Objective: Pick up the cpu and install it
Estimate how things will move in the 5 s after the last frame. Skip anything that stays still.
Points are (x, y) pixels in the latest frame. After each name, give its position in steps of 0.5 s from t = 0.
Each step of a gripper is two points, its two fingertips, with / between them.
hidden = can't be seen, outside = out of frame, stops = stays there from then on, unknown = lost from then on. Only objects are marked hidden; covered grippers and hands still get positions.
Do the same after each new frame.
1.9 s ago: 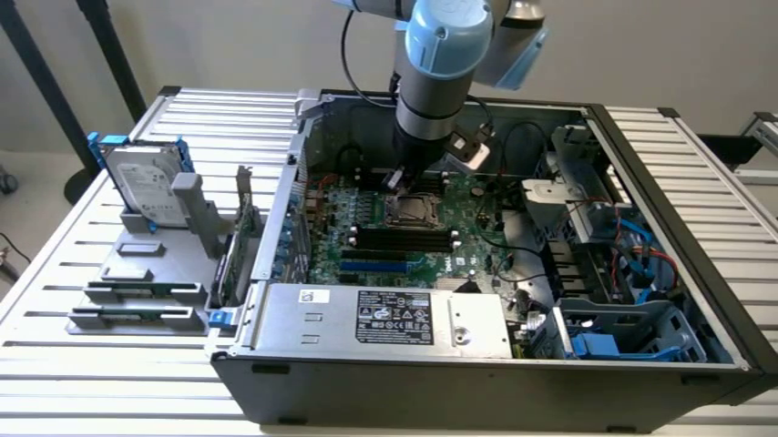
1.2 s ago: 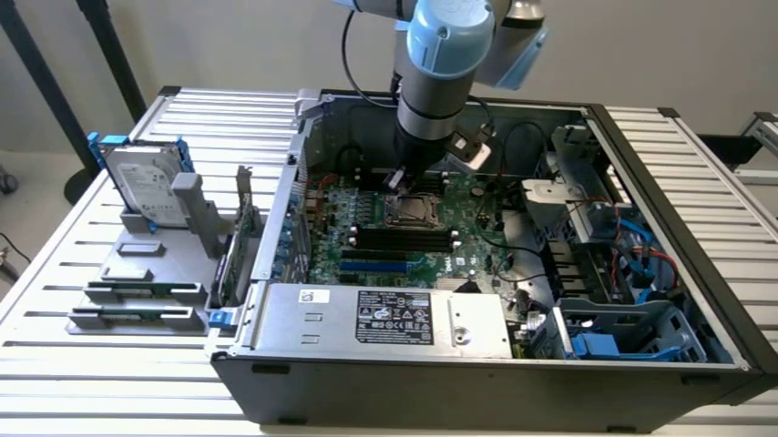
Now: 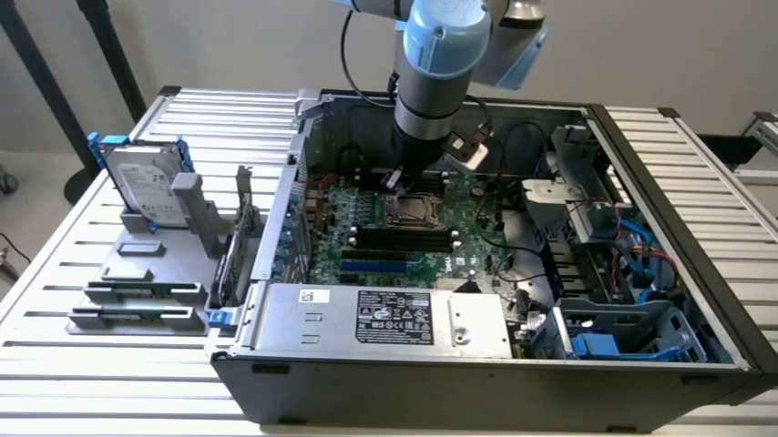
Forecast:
metal CPU socket lever: (411, 194) (411, 193) (411, 193) (410, 192) (408, 189) (407, 186) (403, 182) stops
gripper: (407, 194)/(407, 194) (407, 193)/(407, 193) (407, 193)/(407, 192) (407, 192)/(407, 192) (407, 191)/(407, 191) (404, 188)/(404, 187) (397, 186)/(397, 186) (389, 185)/(389, 185) stops

